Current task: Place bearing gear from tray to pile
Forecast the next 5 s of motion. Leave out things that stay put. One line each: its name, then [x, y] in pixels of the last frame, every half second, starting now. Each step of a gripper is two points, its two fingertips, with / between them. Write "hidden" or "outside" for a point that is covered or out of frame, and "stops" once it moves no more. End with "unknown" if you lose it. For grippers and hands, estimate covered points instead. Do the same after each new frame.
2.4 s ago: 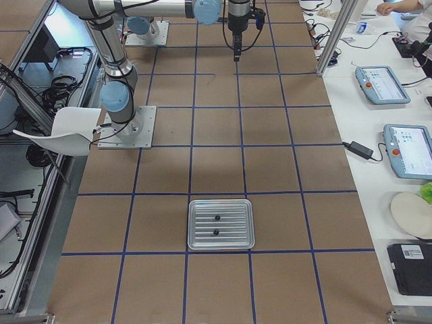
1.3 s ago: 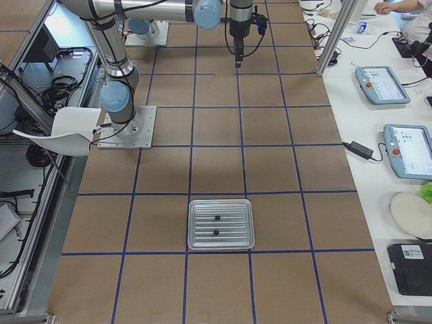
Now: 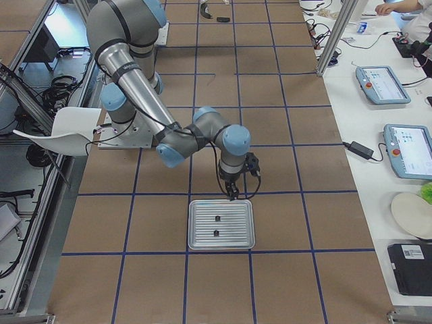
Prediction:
small black bearing gear: [217, 218] hidden hidden hidden [222, 221] [233, 194] [236, 136] [238, 79] [229, 69] stops
robot's right gripper: [223, 181]/[229, 200] [216, 209]/[222, 227] [215, 211]/[219, 228] [215, 214]/[218, 224] [216, 216]/[217, 221] [230, 187]/[231, 193] [246, 120]/[246, 124] [238, 75]/[237, 78] [228, 61]/[227, 64] [227, 64]/[226, 67] [232, 59]/[229, 69]

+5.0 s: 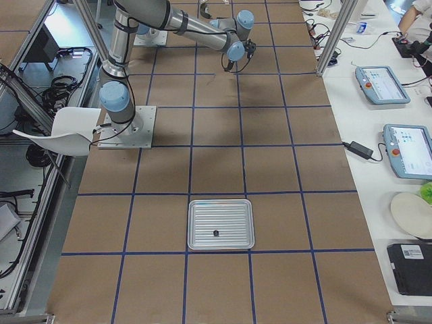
small black bearing gear: [226, 70] hidden hidden hidden hidden [226, 70] [226, 70] [226, 69] [229, 61] [232, 53] hidden
small black bearing gear: [216, 233] [216, 233] [216, 233] [216, 233] [216, 233] [216, 233] [216, 233] [216, 233] [222, 227] [228, 221] [239, 192]
robot's left gripper: outside outside/[236, 5] [238, 24]/[242, 33] [236, 47]/[239, 57] [232, 58]/[234, 67] [226, 60]/[227, 69] [225, 63]/[226, 68] [225, 64]/[226, 69] [226, 65]/[226, 67] [229, 57]/[229, 60] [237, 26]/[237, 28]
robot's right gripper: [232, 59]/[229, 69] [243, 60]/[240, 72] [243, 84]/[246, 99] [233, 131]/[240, 149] [220, 186]/[231, 206] [213, 217]/[225, 236] [211, 221]/[223, 238] [212, 224]/[222, 238] [215, 229]/[219, 235] [220, 226]/[223, 231] [240, 190]/[244, 195]

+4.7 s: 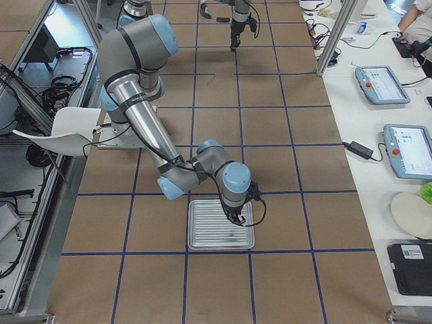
small black bearing gear: [231, 219] [246, 169] [253, 124] [246, 94] [240, 82] [233, 70] [231, 69] [231, 72] stops
robot's left gripper: [232, 45]/[233, 47] [237, 10]/[237, 12] outside outside/[223, 2] [220, 3]/[220, 5] [220, 6]/[220, 8] [220, 8]/[220, 10] [224, 1]/[224, 8] outside/[236, 4] [240, 16]/[242, 24] [238, 38]/[239, 47]
robot's right gripper: [230, 214]/[233, 219] [248, 166]/[251, 170] [254, 121]/[256, 125] [244, 87]/[245, 90] [232, 67]/[232, 70] [232, 64]/[232, 67] [232, 66]/[232, 69] [239, 55]/[238, 66] [251, 36]/[252, 48] [235, 38]/[238, 49] [243, 39]/[246, 52]

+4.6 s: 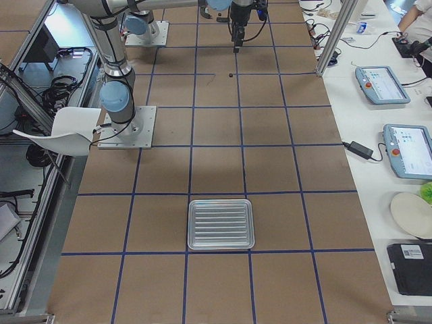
small black bearing gear: [231, 75] [231, 75] [231, 75] [231, 75] [234, 68] [240, 58] [245, 48] hidden hidden hidden hidden
robot's left gripper: [240, 20]/[242, 29] [237, 41]/[238, 50] [234, 56]/[235, 66] [232, 65]/[233, 74] [231, 70]/[231, 75] [231, 72]/[231, 74] [239, 54]/[240, 57] [247, 18]/[248, 21] [240, 1]/[240, 3] outside outside
robot's right gripper: [234, 41]/[236, 52] [243, 39]/[246, 52] [238, 40]/[238, 53] stops

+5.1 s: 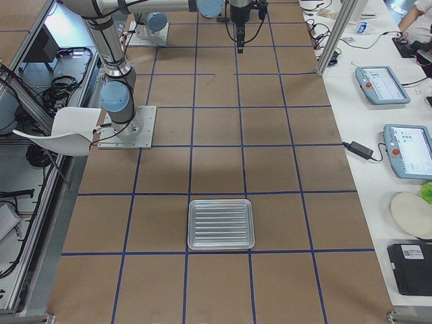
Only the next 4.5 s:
robot's left gripper: outside/[226, 1] [222, 3]/[222, 5] [220, 5]/[220, 6] [219, 7]/[220, 8] [220, 7]/[220, 9] [221, 4]/[222, 9] outside/[226, 1] outside outside outside

